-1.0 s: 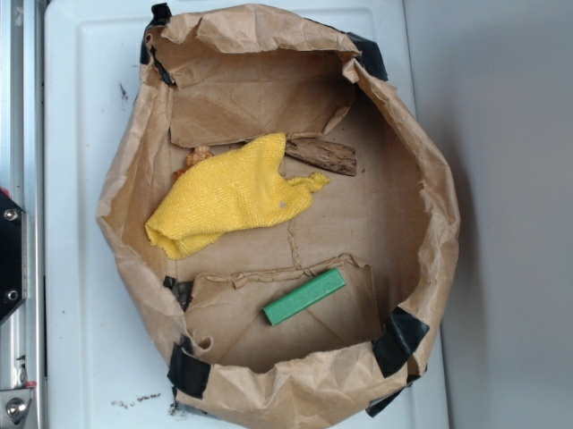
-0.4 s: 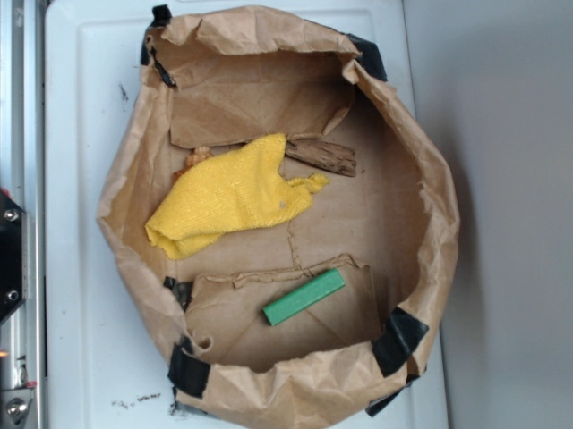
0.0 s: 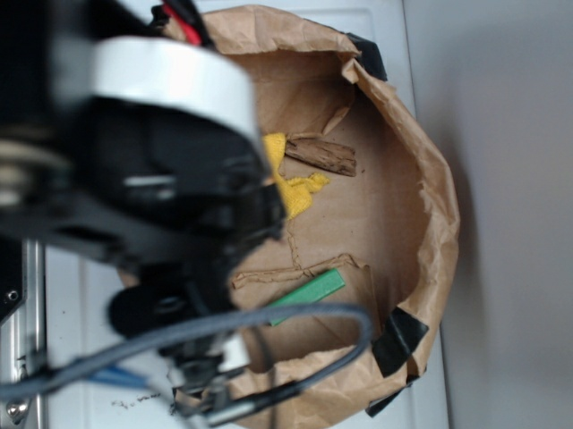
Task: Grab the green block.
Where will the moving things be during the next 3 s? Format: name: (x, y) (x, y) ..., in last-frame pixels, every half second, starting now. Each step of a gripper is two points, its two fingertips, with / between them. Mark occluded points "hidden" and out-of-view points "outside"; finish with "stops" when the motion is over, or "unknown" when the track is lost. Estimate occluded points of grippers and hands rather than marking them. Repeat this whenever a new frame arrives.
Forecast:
green block: (304, 296) (304, 296) (304, 296) (304, 296) (304, 296) (304, 296) (297, 286)
robot gripper: (148, 201)/(179, 273) (260, 184)/(292, 249) (306, 186)/(337, 243) (293, 222)/(321, 275) (288, 237)/(315, 289) (296, 256)/(317, 296) (296, 269)/(309, 295)

